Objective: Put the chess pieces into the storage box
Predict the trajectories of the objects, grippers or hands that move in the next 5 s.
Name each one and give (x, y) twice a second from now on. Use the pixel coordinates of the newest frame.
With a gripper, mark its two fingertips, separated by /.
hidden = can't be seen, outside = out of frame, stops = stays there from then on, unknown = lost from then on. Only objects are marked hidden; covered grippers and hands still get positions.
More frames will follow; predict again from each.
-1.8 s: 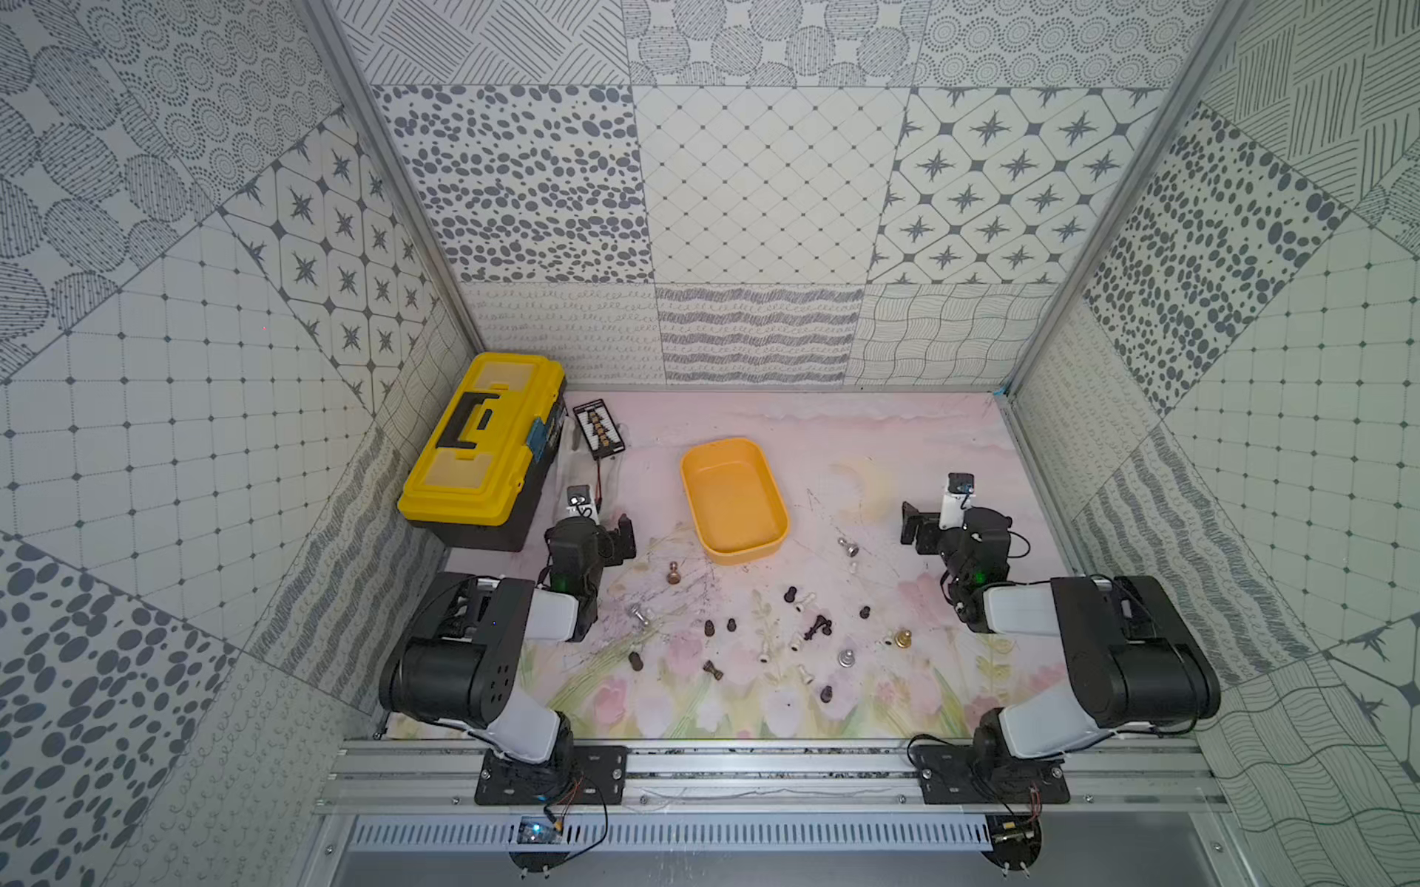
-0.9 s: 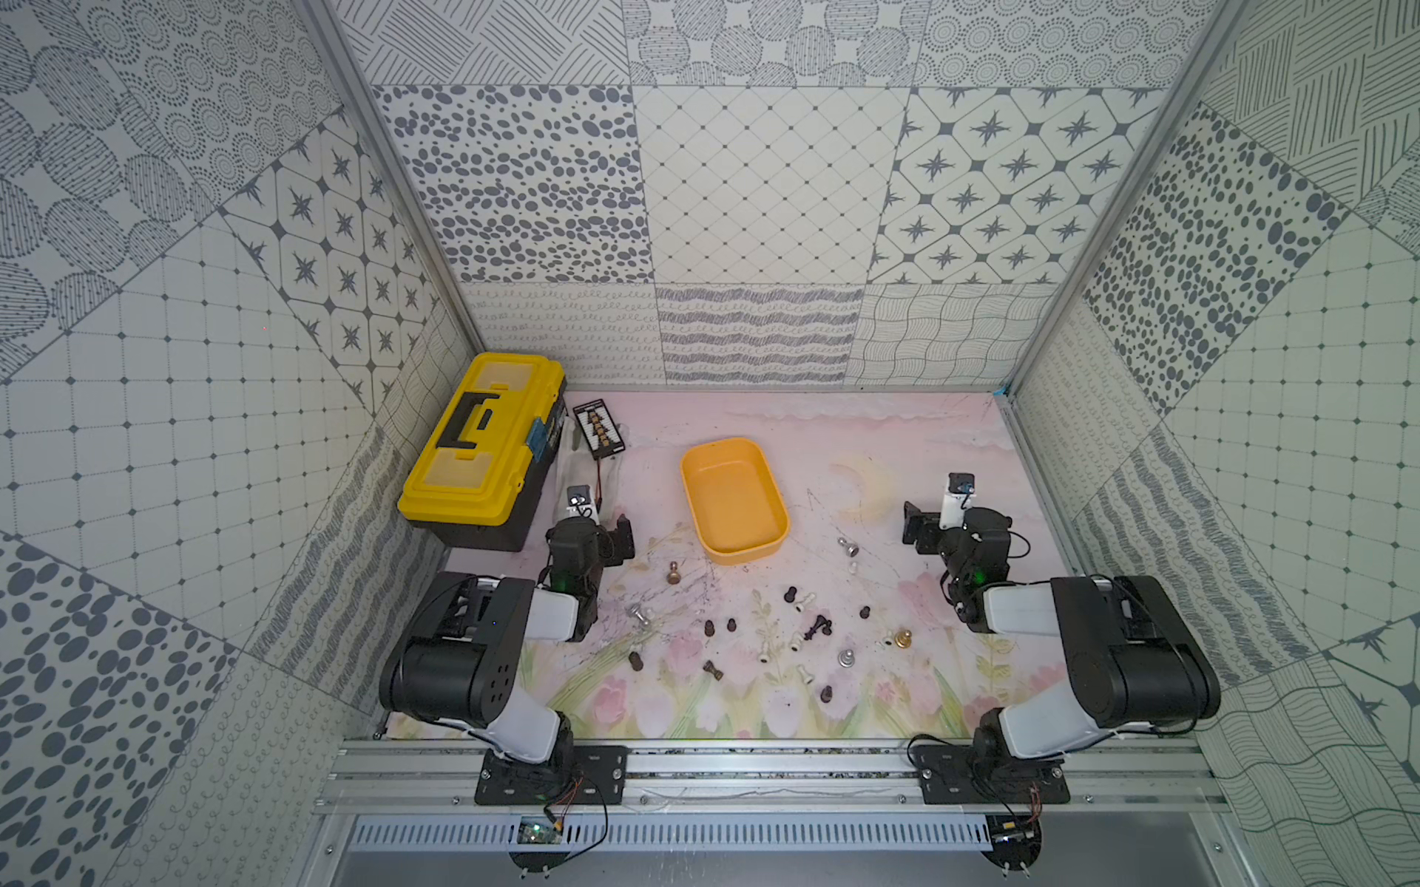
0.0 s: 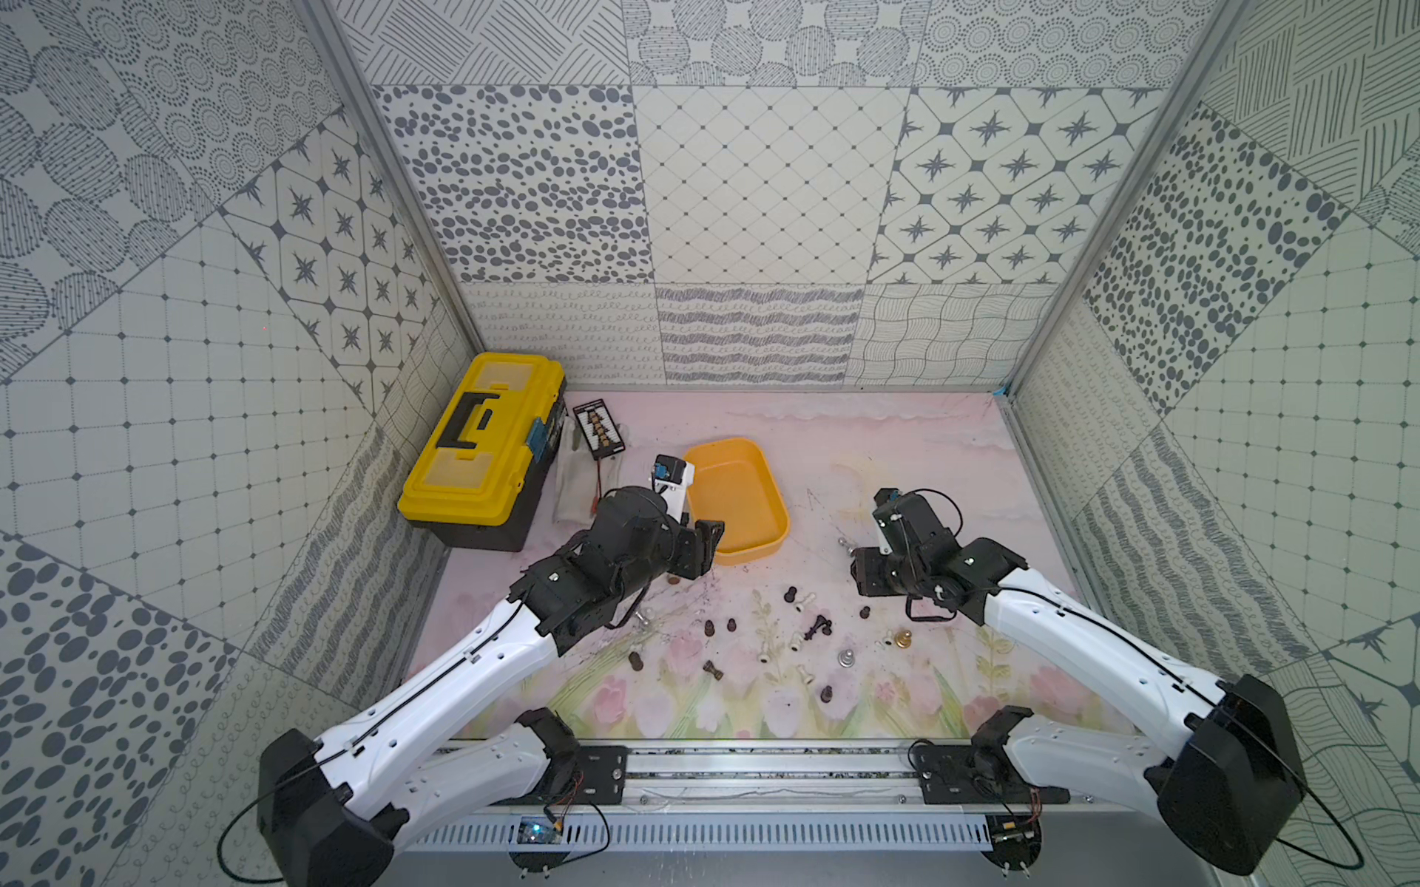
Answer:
small silver pawn: (841, 539) (841, 539) (841, 539) (841, 539) (841, 539) hidden hidden (737, 514) stops
left gripper: (699, 517)/(723, 523) (702, 547)/(722, 557) (707, 560)/(724, 571) (708, 563)/(727, 574) (708, 563)/(728, 577) (706, 565)/(723, 577) (696, 564)/(714, 575) (707, 575)/(725, 586) (757, 587)/(769, 604) (788, 588)/(796, 608) (794, 585)/(800, 605)
right gripper: (852, 563)/(865, 550) (854, 555)/(864, 542) (847, 549)/(856, 535) (842, 545)/(850, 534) (839, 541)/(843, 534) (781, 477)/(785, 470) (745, 488)/(752, 480) (801, 486)/(813, 474) (868, 506)/(884, 493) (881, 525)/(898, 513) (880, 528)/(896, 517)

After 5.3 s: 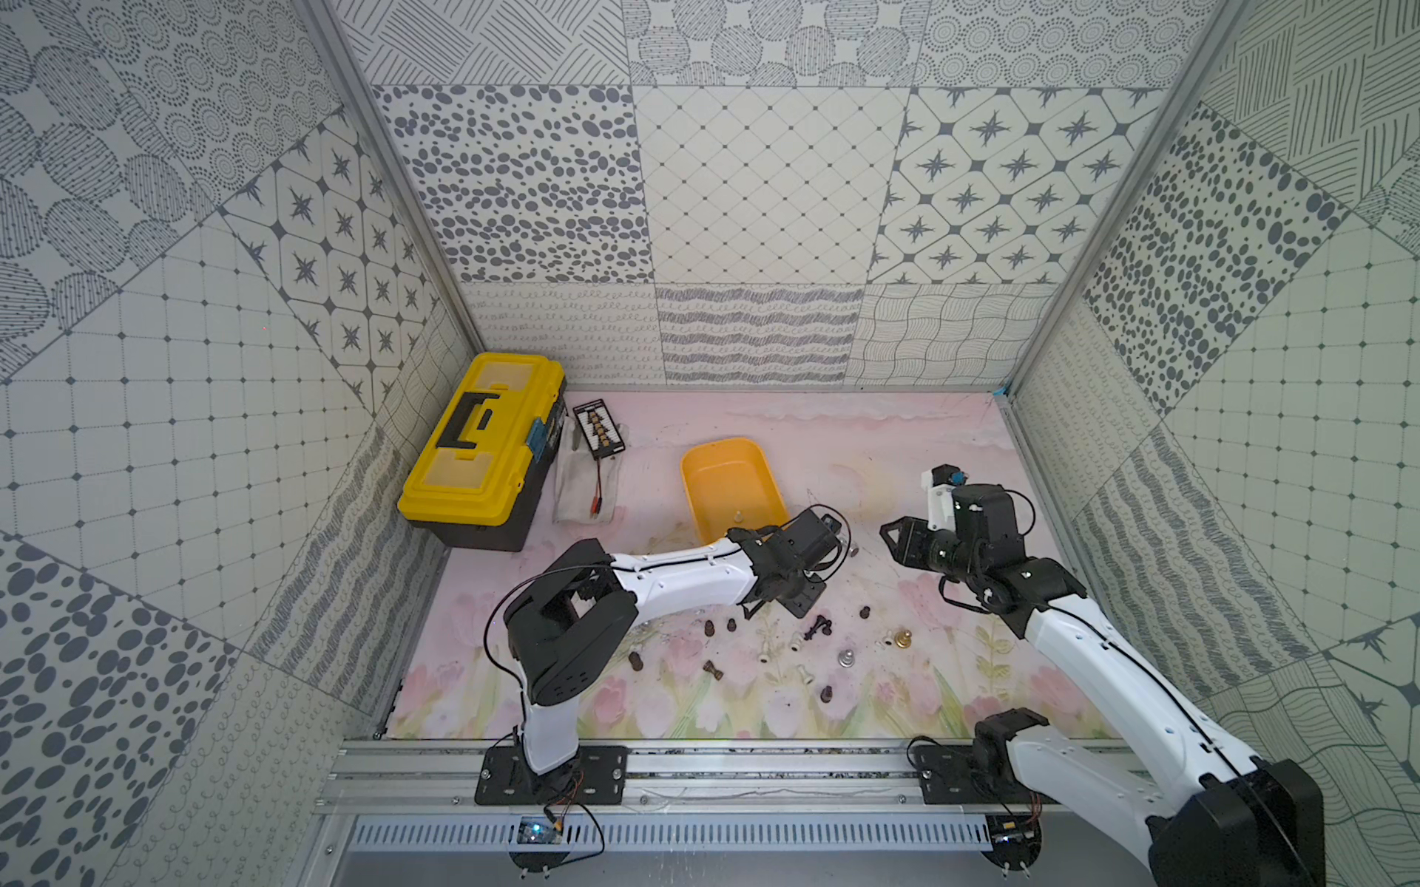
left gripper: (792, 585)/(799, 603) (790, 590)/(794, 601) (790, 589)/(795, 600) (792, 579)/(797, 589) (754, 514)/(763, 520) (718, 503)/(729, 511) (709, 504)/(725, 512) (729, 507)/(747, 516) (719, 530)/(737, 539) stops
right gripper: (879, 530)/(896, 519) (874, 532)/(892, 521) (872, 532)/(890, 521) (870, 532)/(887, 521) (870, 533)/(887, 521) (870, 540)/(887, 528) (869, 554)/(884, 540) (859, 609)/(872, 591) (896, 626)/(908, 610) (898, 634)/(909, 622) (896, 641)/(906, 632)

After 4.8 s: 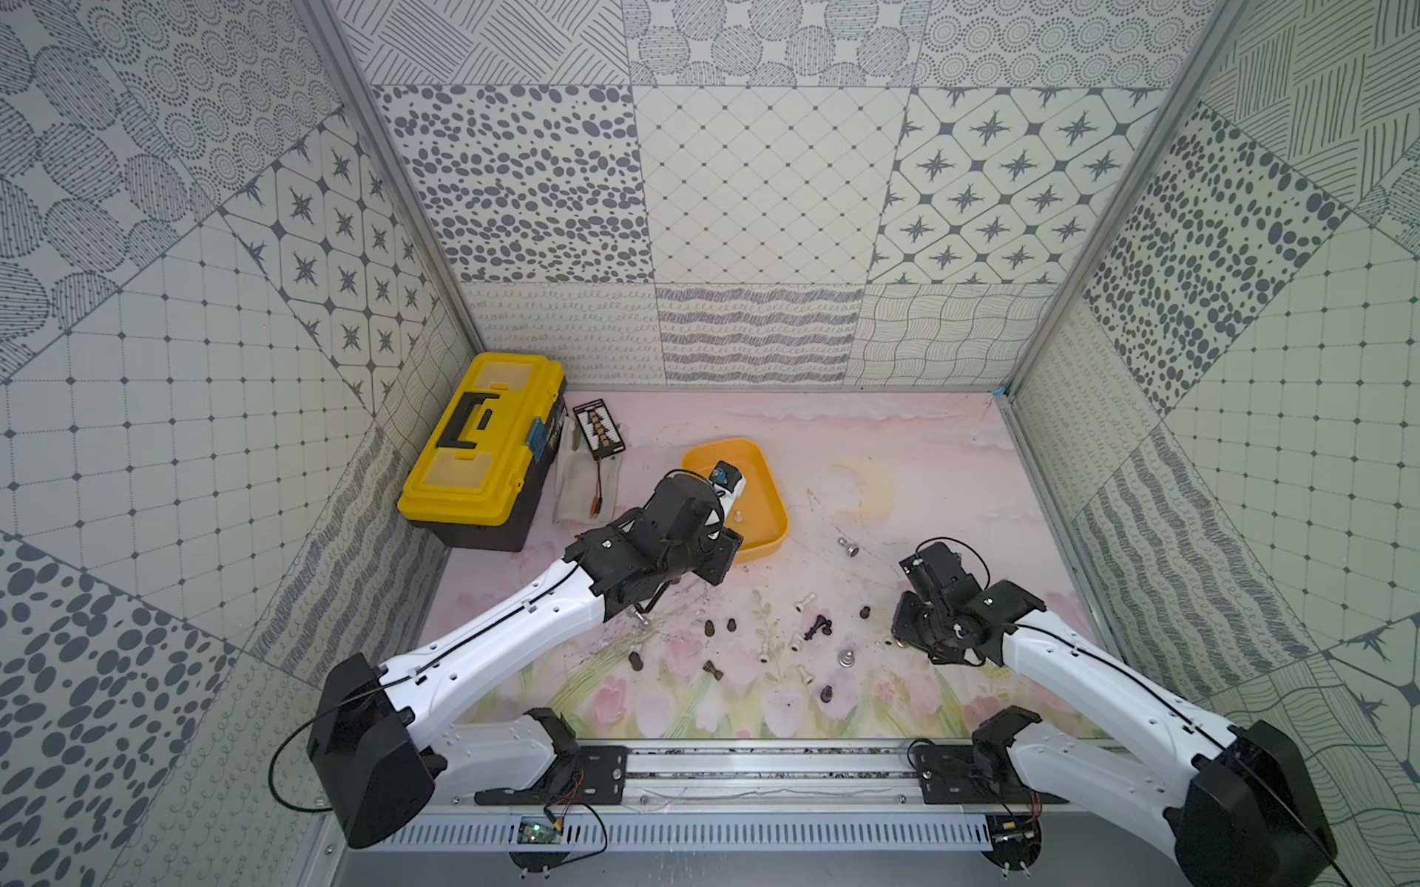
gold chess piece: (901, 639) hidden hidden hidden hidden hidden hidden (754, 499) stops
left gripper: (721, 530)/(739, 539) (723, 530)/(741, 539) (725, 530)/(743, 539) (713, 526)/(731, 533) (707, 516)/(725, 522) (702, 505)/(720, 510) (709, 502)/(728, 508) (749, 521)/(766, 531) (825, 589)/(837, 606) (862, 608)/(871, 625) (867, 604)/(875, 622)
right gripper: (896, 641)/(908, 630) (896, 641)/(905, 634) (901, 635)/(909, 628) (837, 531)/(845, 522) (793, 513)/(804, 505) (752, 501)/(764, 494) (758, 482)/(771, 471) (840, 474)/(854, 461) (902, 520)/(919, 508) (919, 531)/(936, 519) (919, 530)/(936, 519)

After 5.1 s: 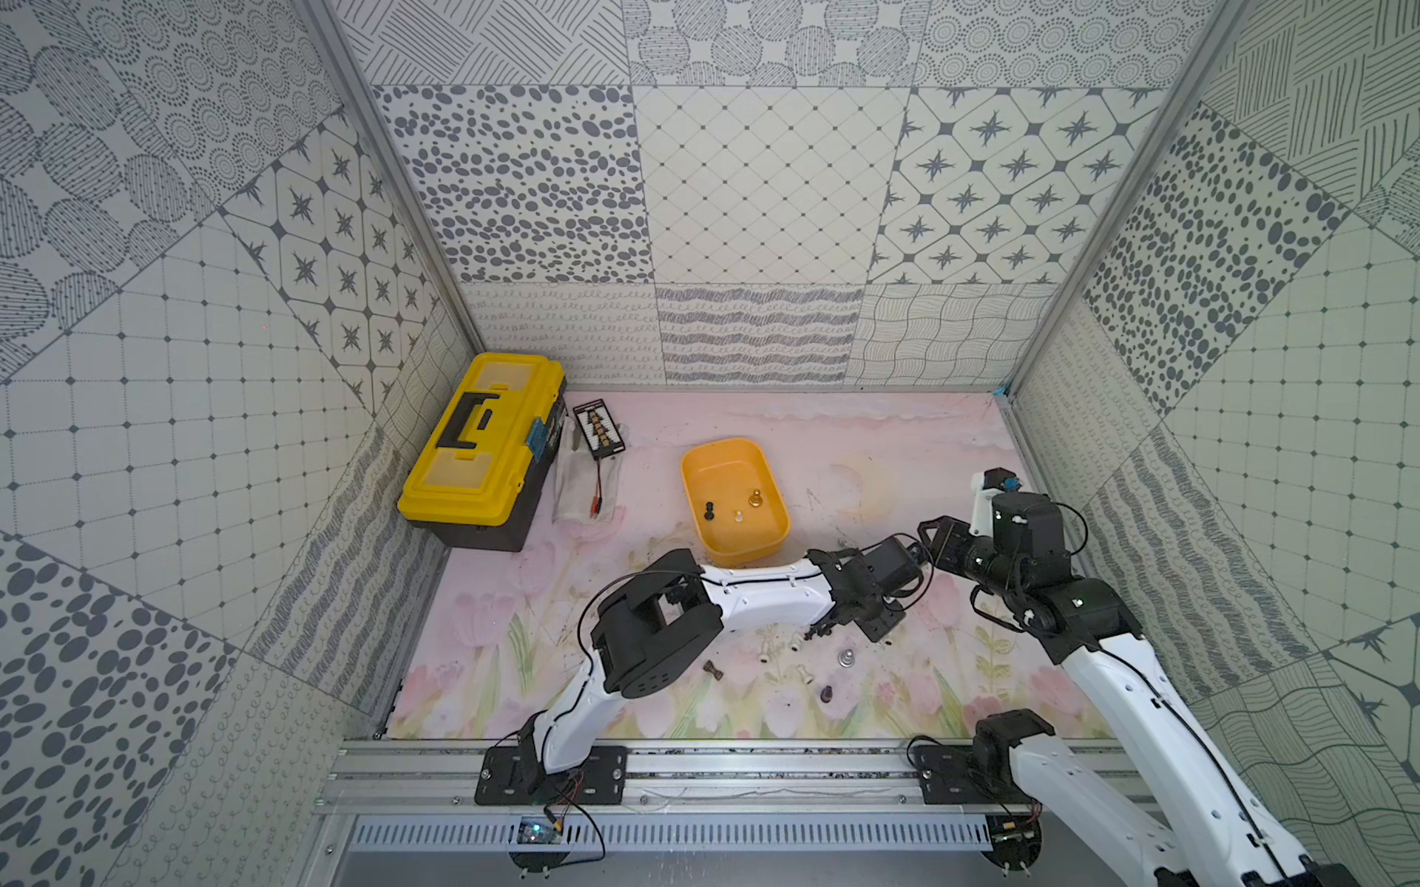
left gripper: (867, 603)/(874, 621) (866, 605)/(870, 619) (865, 607)/(870, 617) (871, 604)/(876, 613) (877, 592)/(883, 601) (834, 561)/(841, 570) (766, 522)/(774, 529) (729, 497)/(738, 504) (727, 490)/(738, 497) (729, 488)/(744, 497) (740, 491)/(755, 500)
right gripper: (919, 530)/(936, 519) (919, 530)/(936, 519) (919, 530)/(936, 519) (922, 530)/(940, 519) (926, 522)/(944, 511) (919, 530)/(937, 519) (907, 547)/(925, 535) (900, 561)/(918, 547) (897, 570)/(915, 557) (888, 586)/(903, 571) (873, 612)/(886, 600)

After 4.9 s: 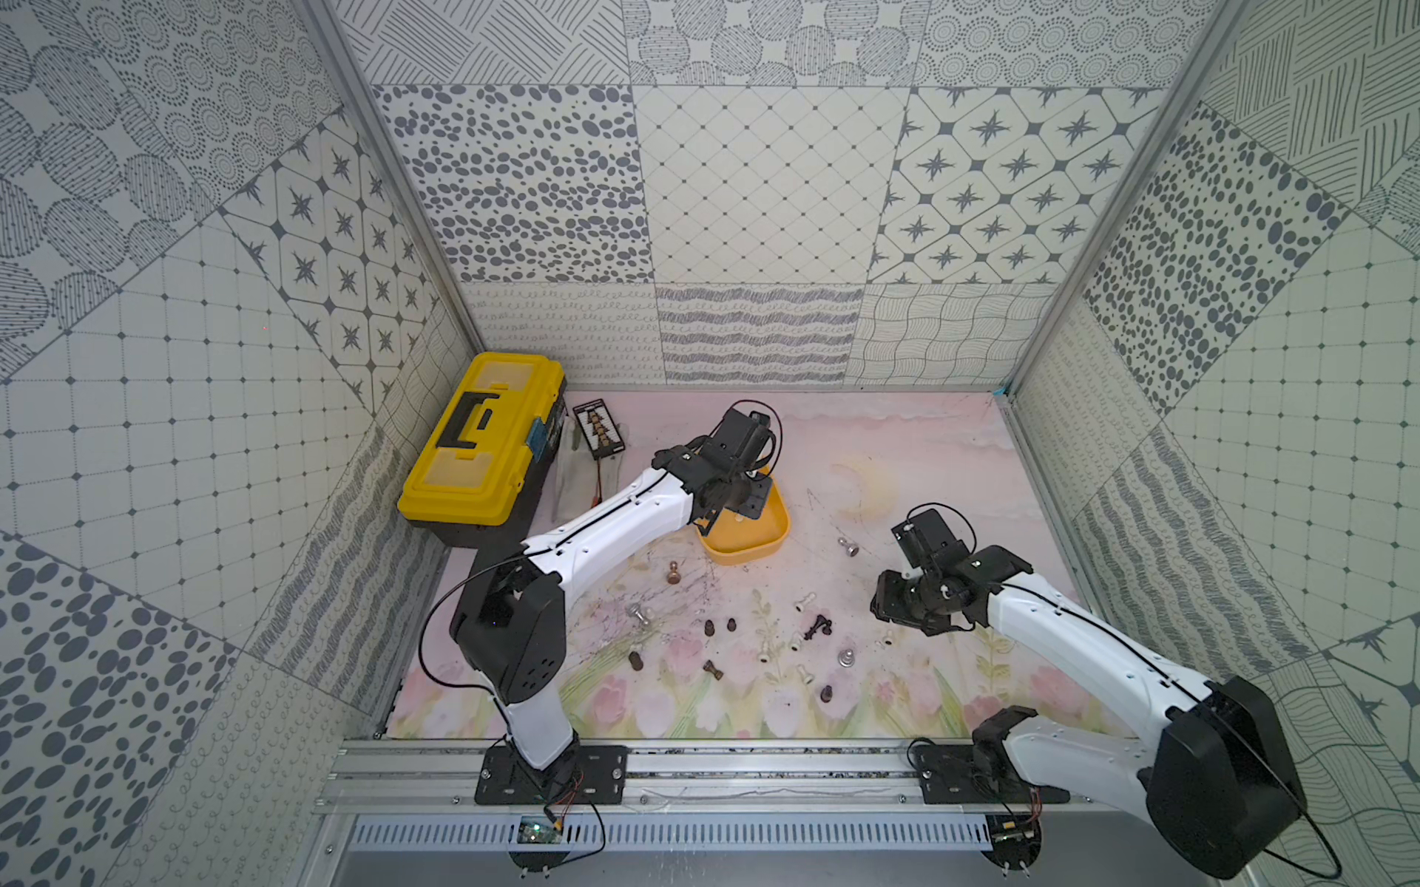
second small silver pawn: (885, 643) (885, 643) hidden hidden hidden hidden hidden hidden hidden (723, 506) (723, 506)
left gripper: (741, 488)/(757, 497) (735, 503)/(751, 512) (731, 509)/(748, 518) (728, 508)/(746, 517) (724, 508)/(742, 517) (701, 518)/(719, 526) (686, 526)/(703, 533) (704, 541)/(721, 549) (773, 596)/(786, 610) (852, 652)/(859, 672) (852, 650)/(856, 670)
right gripper: (872, 608)/(885, 594) (876, 629)/(891, 622) (878, 640)/(890, 637) (875, 627)/(884, 625) (820, 541)/(827, 535) (764, 513)/(770, 507) (725, 504)/(733, 498) (742, 504)/(755, 494) (825, 512)/(839, 500) (885, 517)/(903, 508) (885, 515)/(903, 506)

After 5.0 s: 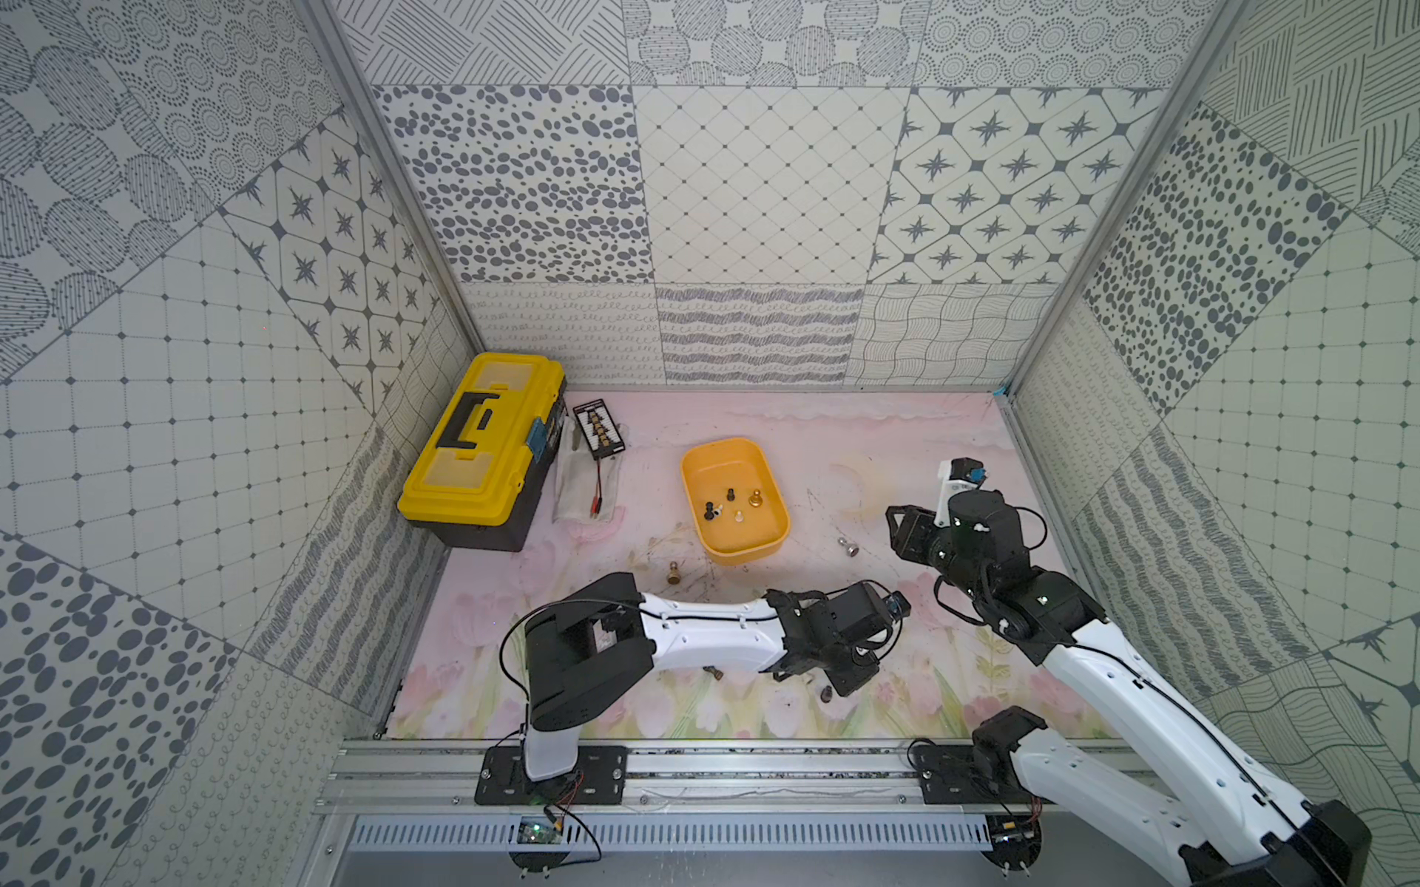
left gripper: (852, 650)/(856, 670) (845, 648)/(850, 667) (845, 651)/(848, 664) (847, 647)/(850, 658) (849, 638)/(854, 649) (792, 535)/(800, 544) (758, 496)/(767, 503) (739, 495)/(748, 501) (735, 493)/(752, 503) (727, 488)/(744, 500) (712, 509)/(730, 518)
right gripper: (885, 514)/(903, 506) (881, 517)/(899, 508) (877, 517)/(895, 508) (873, 517)/(891, 507) (872, 517)/(890, 506) (870, 515)/(888, 504) (878, 514)/(895, 503) (865, 526)/(881, 512) (854, 527)/(869, 512) (842, 532)/(856, 518) (841, 548)/(854, 538)

